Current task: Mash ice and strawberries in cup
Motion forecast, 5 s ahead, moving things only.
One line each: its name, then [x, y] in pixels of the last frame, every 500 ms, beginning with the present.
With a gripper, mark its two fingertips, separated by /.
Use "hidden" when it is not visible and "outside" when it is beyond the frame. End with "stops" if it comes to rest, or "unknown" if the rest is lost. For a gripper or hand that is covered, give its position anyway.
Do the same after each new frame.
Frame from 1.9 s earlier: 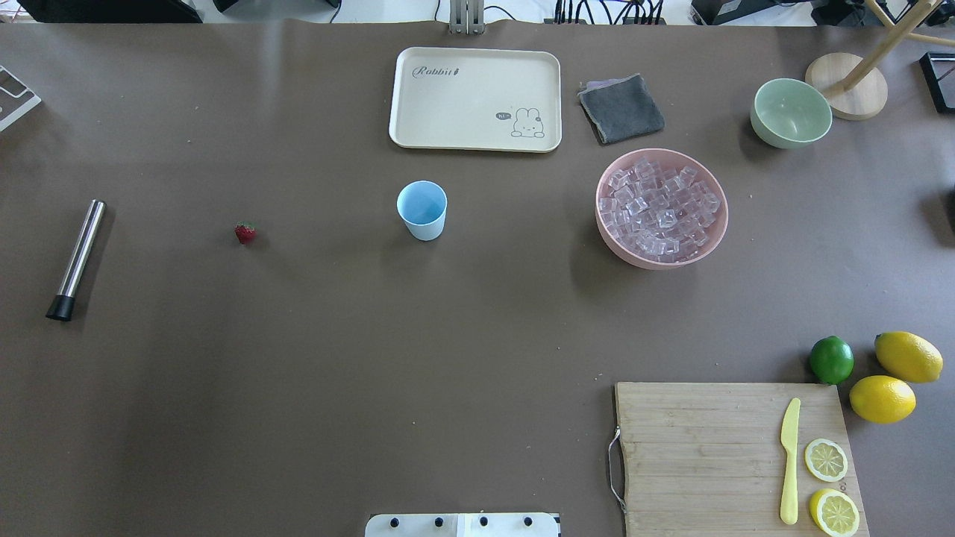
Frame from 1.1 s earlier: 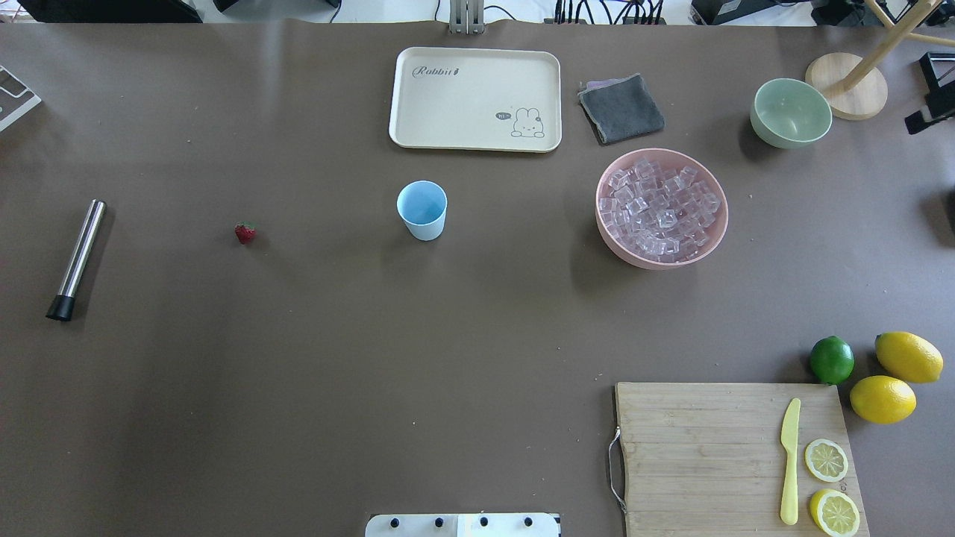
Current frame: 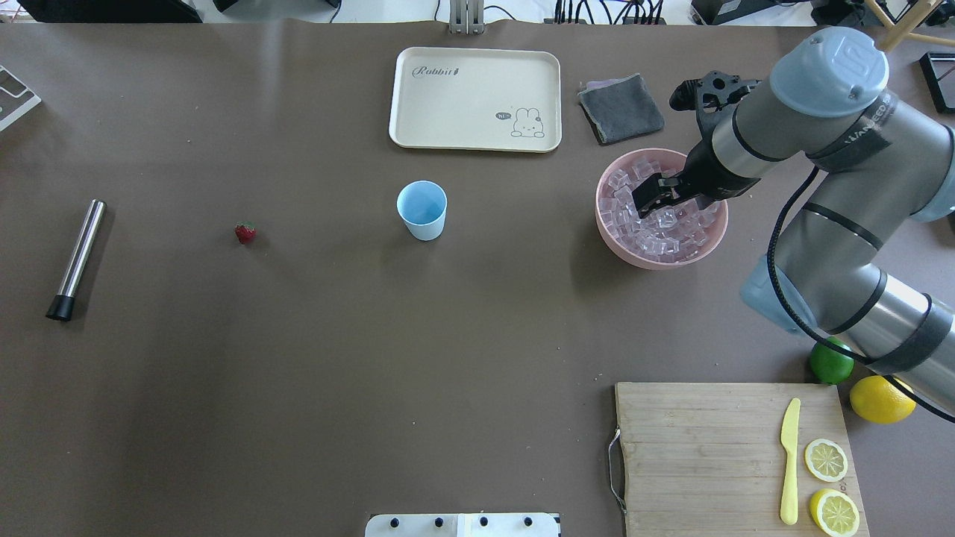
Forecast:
robot's right gripper: [641, 212]/[696, 203] [635, 220]/[684, 212] [634, 226]/[682, 218] [634, 238]/[682, 232] [638, 249]/[685, 244] [638, 251]/[682, 246] [643, 249]/[673, 246] [644, 249]/[673, 245] [649, 246]/[668, 244] [652, 243]/[669, 242] [657, 241]/[665, 240]

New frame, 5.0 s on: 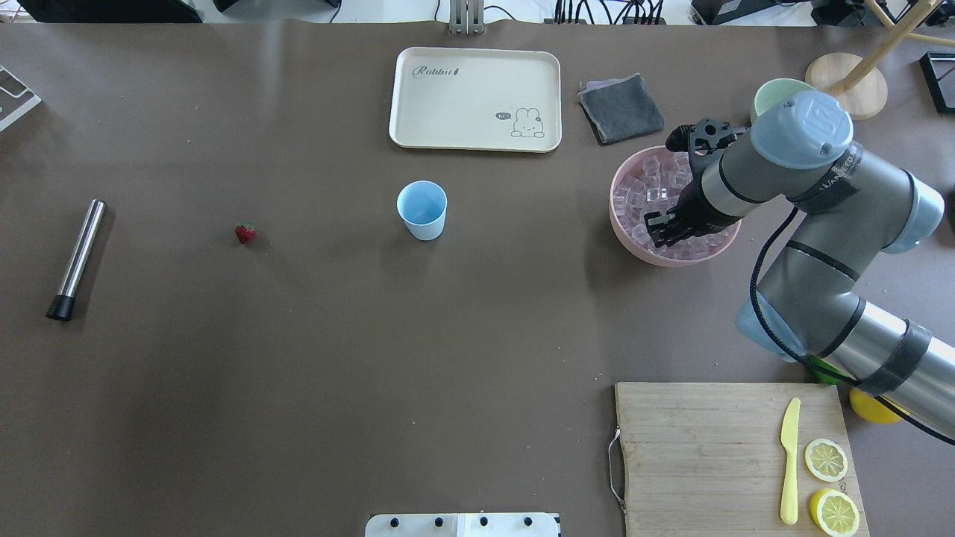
clear ice cube: [661, 248] [661, 248] [661, 248] [659, 248] [658, 248] [657, 248] [657, 248] [656, 242] [638, 222] [524, 196] [435, 186]
robot's right gripper: [657, 241]/[665, 240] [652, 239]/[669, 237] [642, 240]/[683, 235] [640, 244]/[679, 239] [642, 245]/[670, 241] [645, 244]/[665, 241] [647, 244]/[664, 242] [646, 239]/[664, 237] [626, 219]/[646, 217] [506, 187]/[527, 187] [420, 184]/[441, 186]

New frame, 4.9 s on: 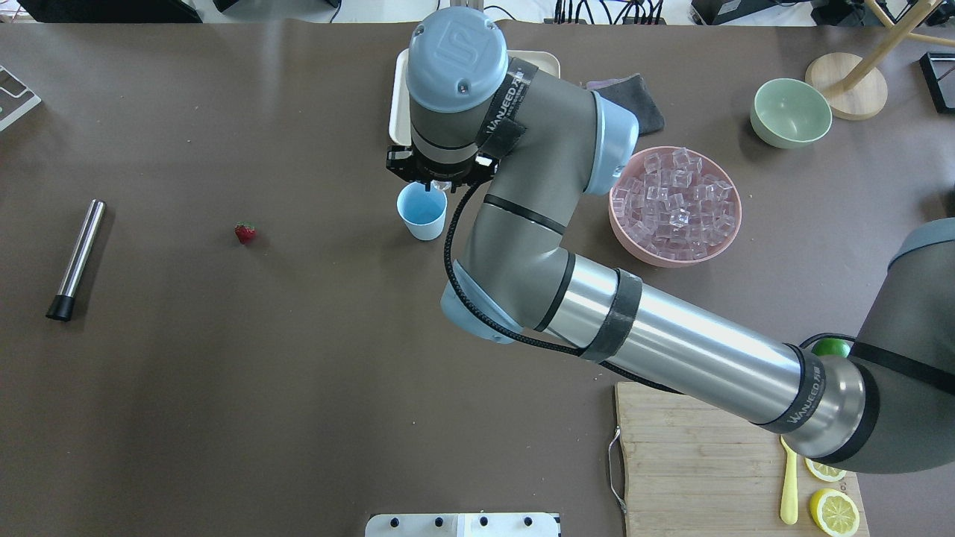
clear ice cube: [440, 183] [424, 192] hidden hidden hidden [422, 215] stops
robot's right gripper: [433, 183]/[454, 185] [413, 184]/[432, 186] [408, 193]/[427, 194] [389, 186]/[443, 191] [462, 133]/[527, 130] [617, 121]/[673, 99] [668, 136]/[718, 105] [668, 156]/[714, 124] [657, 173]/[702, 142] [655, 179]/[697, 149] [654, 180]/[695, 152]

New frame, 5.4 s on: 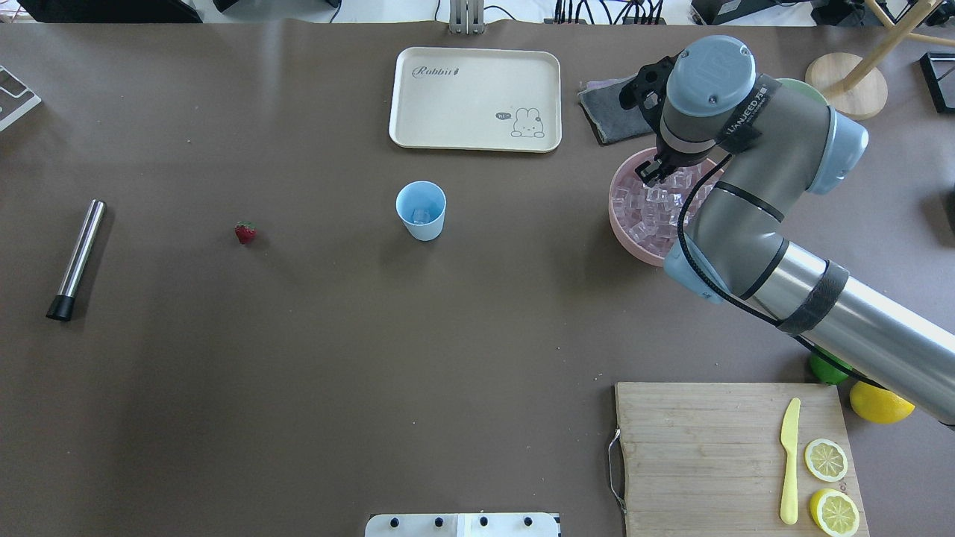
clear ice cube: [655, 183] [655, 183] [655, 183] [653, 183] [650, 174] [617, 162] hidden [419, 207] stops
robot's right gripper: [661, 177]/[688, 158] [661, 177]/[688, 158] [664, 175]/[681, 164] [663, 176]/[675, 168] [655, 166]/[667, 159] [621, 160]/[635, 154] [485, 182]/[501, 178] [418, 200]/[433, 199] [409, 200]/[424, 199] [410, 199]/[426, 197] [404, 193]/[442, 190]

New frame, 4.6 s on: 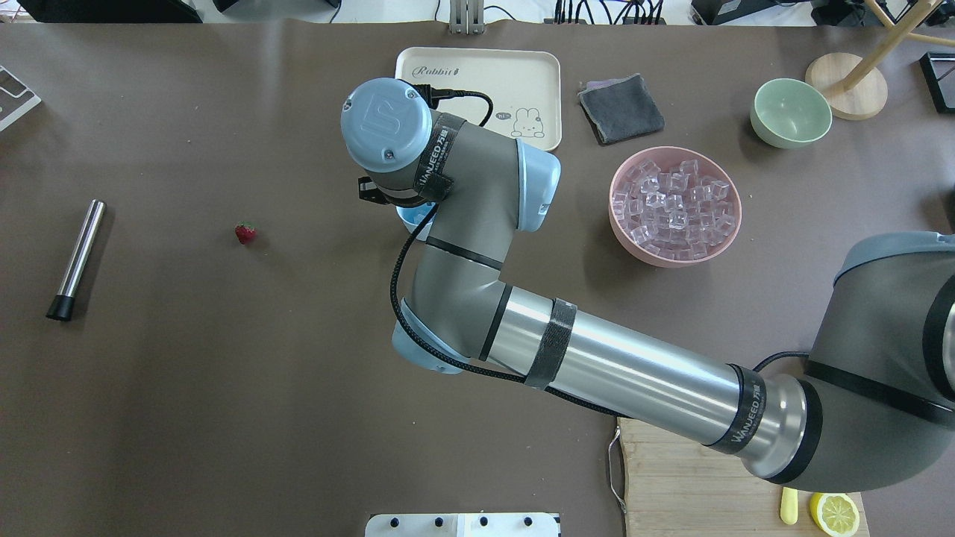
robot's right gripper: [410, 198]/[427, 197] [405, 189]/[452, 185] [497, 202]/[549, 192] [600, 221]/[652, 210] [653, 215]/[699, 201] [656, 211]/[697, 196] [661, 215]/[701, 201] [650, 221]/[690, 208] [647, 223]/[687, 211] [652, 225]/[689, 213] [656, 224]/[687, 214]

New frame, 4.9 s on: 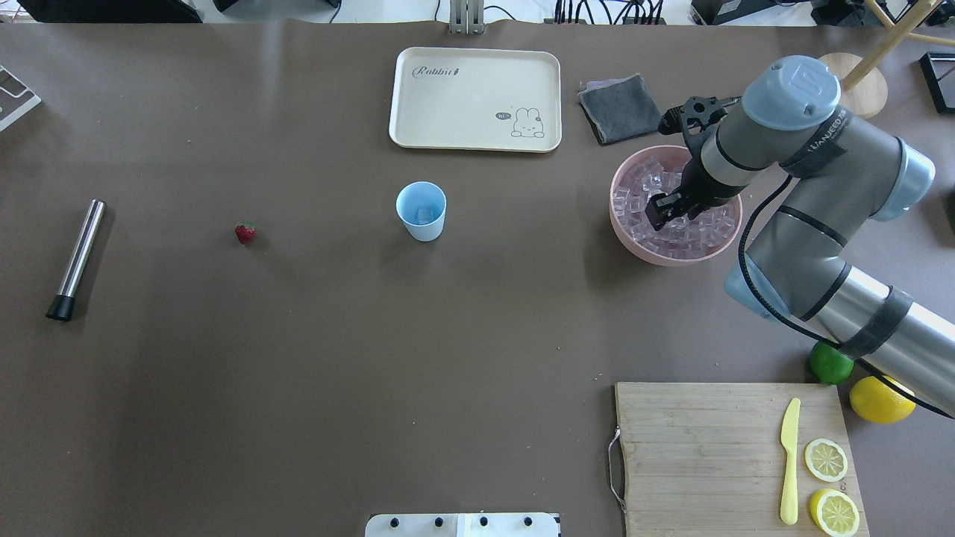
clear ice cube: [676, 224] [675, 225] [675, 222] [675, 211] [603, 189] [507, 172] [442, 190] [430, 197] [425, 202] [425, 206] [424, 210]
robot's right gripper: [655, 224]/[687, 214] [659, 223]/[681, 216] [663, 222]/[677, 218] [664, 208]/[677, 204] [608, 172]/[623, 169] [499, 169]/[515, 168] [444, 191]/[459, 191] [425, 193]/[440, 194] [420, 194]/[435, 195] [418, 195]/[436, 195] [406, 183]/[455, 185]

